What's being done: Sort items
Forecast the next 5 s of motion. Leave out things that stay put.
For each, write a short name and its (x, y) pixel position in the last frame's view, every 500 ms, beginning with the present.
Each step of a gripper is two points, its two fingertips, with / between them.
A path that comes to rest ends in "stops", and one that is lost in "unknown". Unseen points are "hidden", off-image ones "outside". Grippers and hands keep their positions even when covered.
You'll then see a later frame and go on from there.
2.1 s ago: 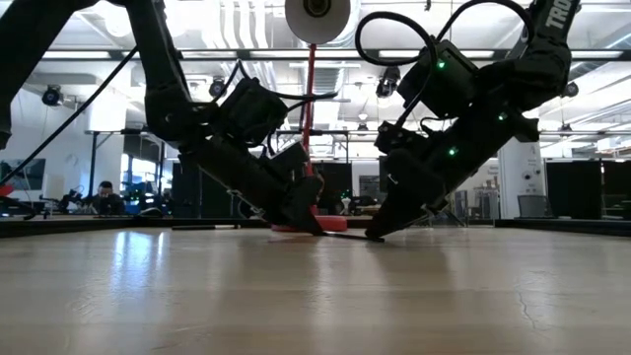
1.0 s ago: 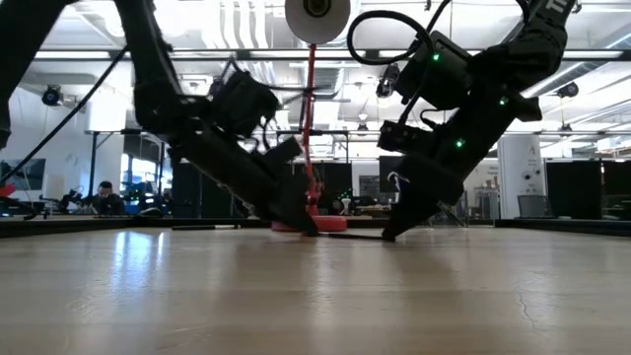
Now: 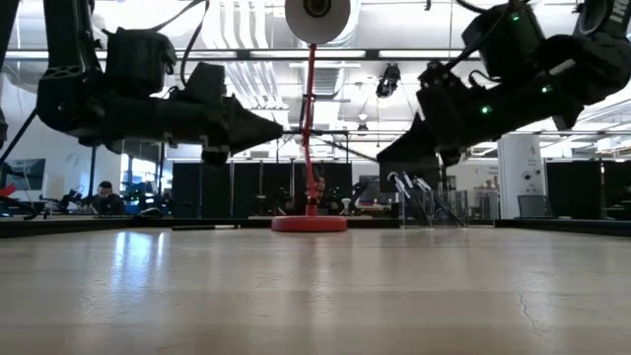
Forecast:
thin black pen: (348, 150) (338, 115) (327, 77) (312, 43) (301, 34) (299, 33) (304, 63) (321, 111) (337, 114) (349, 113) (385, 115)
robot's left gripper: (280, 132)/(281, 129) (295, 101)/(295, 97) (293, 81)/(293, 76) (303, 54)/(303, 49) (304, 49)/(303, 44) (306, 42)/(305, 36) (309, 46)/(309, 45) (336, 126)/(336, 126) (347, 123)/(347, 123) (349, 120)/(349, 120) (345, 123)/(347, 120)
robot's right gripper: (378, 160)/(378, 160) (371, 132)/(371, 132) (368, 98)/(368, 98) (342, 74)/(342, 74) (336, 66)/(336, 66) (335, 70)/(335, 70) (332, 75)/(332, 75) (341, 76)/(344, 80) (334, 80)/(339, 86) (333, 83)/(334, 84) (365, 83)/(365, 83)

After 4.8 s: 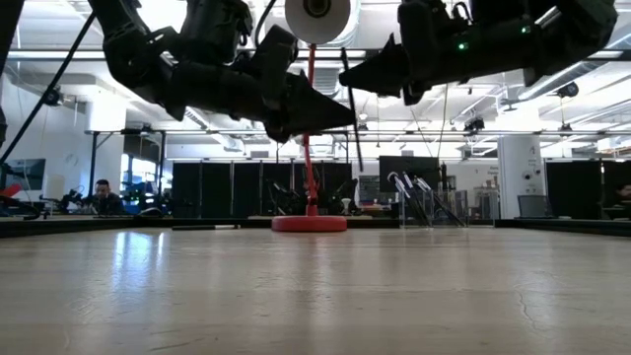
thin black pen: (353, 109) (432, 122) (456, 154) (462, 174) (465, 193) (467, 199) stops
robot's left gripper: (347, 120)/(349, 117) (343, 124)/(345, 120) (342, 122)/(344, 119) (342, 124)/(344, 121) (342, 126)/(343, 123) (342, 126)/(343, 123) (335, 137)/(337, 135) (302, 156)/(302, 156) (244, 196)/(244, 196) (235, 201)/(235, 201) (232, 214)/(236, 215)
robot's right gripper: (340, 81)/(340, 81) (416, 104)/(416, 104) (446, 141)/(447, 141) (447, 162)/(447, 161) (450, 181)/(452, 180) (455, 184)/(460, 182) (460, 158)/(461, 158) (459, 131)/(459, 131) (457, 130)/(457, 130) (451, 144)/(451, 144) (447, 146)/(447, 146)

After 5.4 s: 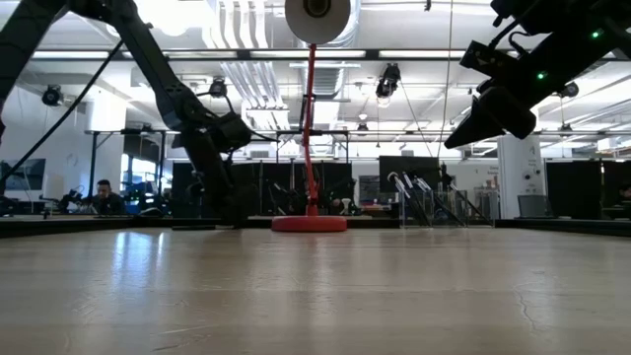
slim black and white marker: (205, 227) (198, 226) (210, 187) (243, 125) (305, 91) (322, 91) (324, 93) (343, 98) (419, 124) (461, 157) (463, 181)
robot's left gripper: (230, 223)/(233, 225) (227, 222)/(227, 222) (235, 166)/(235, 166) (252, 84)/(252, 84) (322, 46)/(322, 46) (331, 38)/(331, 38) (331, 39)/(331, 39) (327, 48)/(327, 46) (297, 44)/(297, 40) stops
robot's right gripper: (447, 146)/(447, 146) (448, 147)/(448, 147) (453, 151)/(453, 151) (427, 115)/(427, 115) (383, 91)/(383, 93) (334, 70)/(335, 80) (316, 73)/(316, 78) (330, 77)/(330, 77) (419, 114)/(419, 114) (454, 155)/(455, 155) (454, 178)/(455, 177)

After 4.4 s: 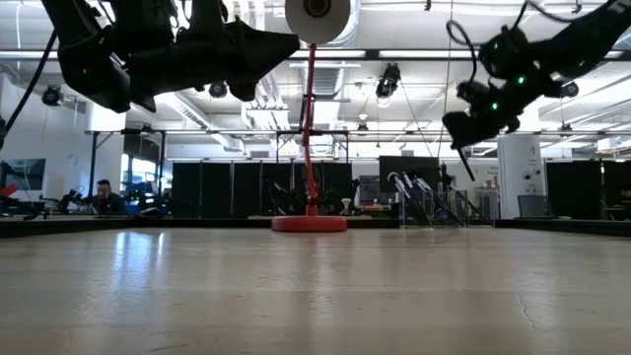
slim black and white marker: (460, 152) (461, 178) (469, 191) (469, 200) stops
robot's left gripper: (297, 45)/(297, 42) (298, 47)/(297, 44) (298, 49)/(298, 46) (298, 49)/(298, 46) (298, 52)/(298, 49) (299, 101)/(300, 99) (301, 157)/(301, 157) (304, 164)/(304, 164) (299, 171)/(299, 171) stops
robot's right gripper: (452, 146)/(452, 146) (452, 173)/(453, 173) (458, 183)/(459, 183) (457, 190)/(459, 190) (465, 174)/(471, 174) (477, 149)/(477, 149) (527, 151)/(527, 151) outside outside outside outside

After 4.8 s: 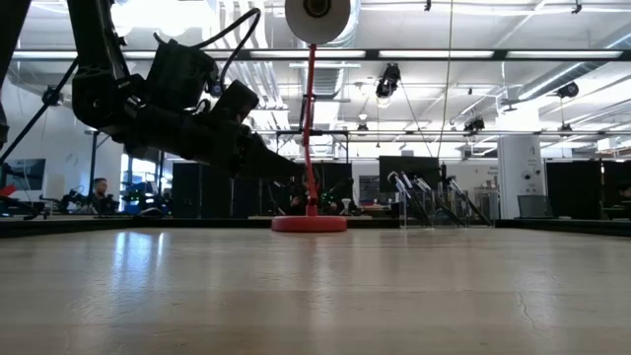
dark ballpoint pen: hidden hidden hidden hidden (565, 123) (527, 134) (489, 145) (466, 163) (467, 184) (470, 196) (470, 198)
robot's right gripper: outside outside outside outside (532, 100)/(532, 100) (448, 59)/(448, 59) (457, 101)/(457, 101) (455, 139)/(455, 139) (453, 160)/(453, 160) (449, 165)/(454, 164) (447, 159)/(449, 159)

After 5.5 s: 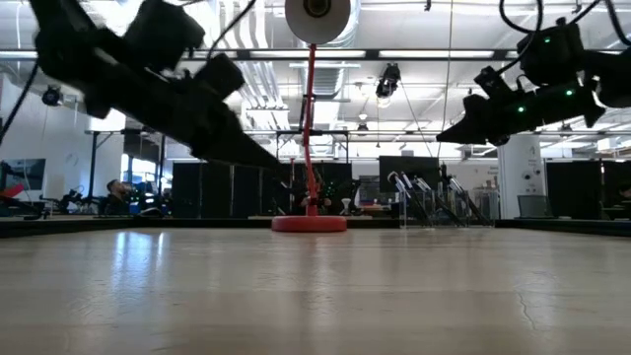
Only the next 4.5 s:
grey marker with black cap: hidden hidden hidden hidden hidden hidden (14, 230) (238, 132) (324, 121) (346, 118)
robot's left gripper: (276, 163)/(276, 163) (126, 187)/(126, 187) (36, 195)/(35, 194) outside outside outside outside (279, 82)/(279, 82) (323, 84)/(323, 84) (344, 71)/(344, 71)
robot's right gripper: (436, 139)/(436, 139) (434, 126)/(434, 126) (434, 128)/(434, 128) (434, 128)/(434, 128) (434, 129)/(434, 129) (434, 129)/(434, 129) (434, 129)/(434, 129) (432, 126)/(432, 126) (408, 97)/(407, 101) (357, 105)/(356, 116)

